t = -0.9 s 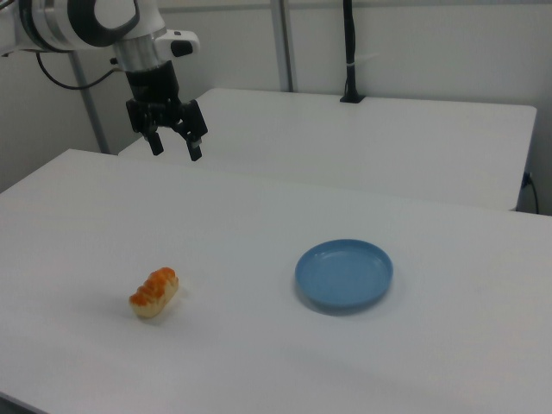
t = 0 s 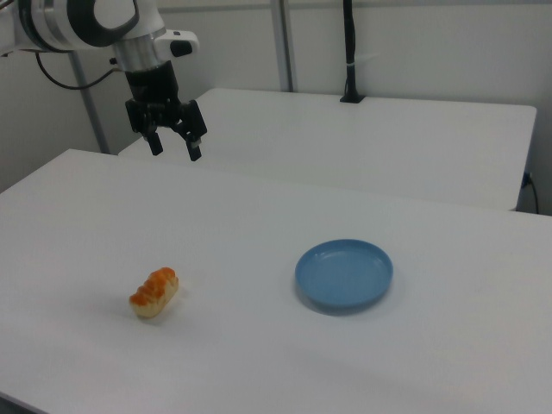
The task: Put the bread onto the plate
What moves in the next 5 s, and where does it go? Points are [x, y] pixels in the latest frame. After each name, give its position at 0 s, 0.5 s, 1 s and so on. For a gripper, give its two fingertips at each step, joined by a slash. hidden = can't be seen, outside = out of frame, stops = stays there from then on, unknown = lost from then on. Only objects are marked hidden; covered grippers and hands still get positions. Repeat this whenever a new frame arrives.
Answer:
orange-topped bread roll: [154, 292] [154, 292] [154, 292] [154, 292] [158, 285] [174, 253] [239, 239] [301, 240] [330, 253] [336, 261] [337, 267]
gripper: [195, 159]/[160, 154] [176, 187]/[140, 183] [178, 246]/[144, 242] [170, 288]/[137, 282] [164, 297]/[140, 292] [168, 270]/[158, 269] [249, 220]/[237, 219] [320, 247]/[306, 247] [336, 256]/[319, 256] [348, 268]/[325, 268] [359, 262]/[319, 261]

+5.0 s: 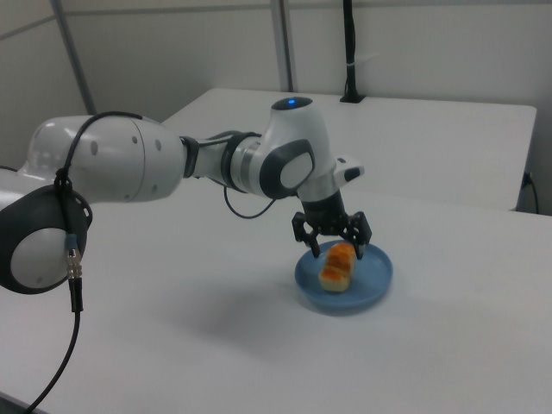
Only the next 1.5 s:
gripper: [359, 260]/[319, 258] [321, 189]/[285, 184] [232, 159]/[198, 153] [195, 164]/[160, 158]

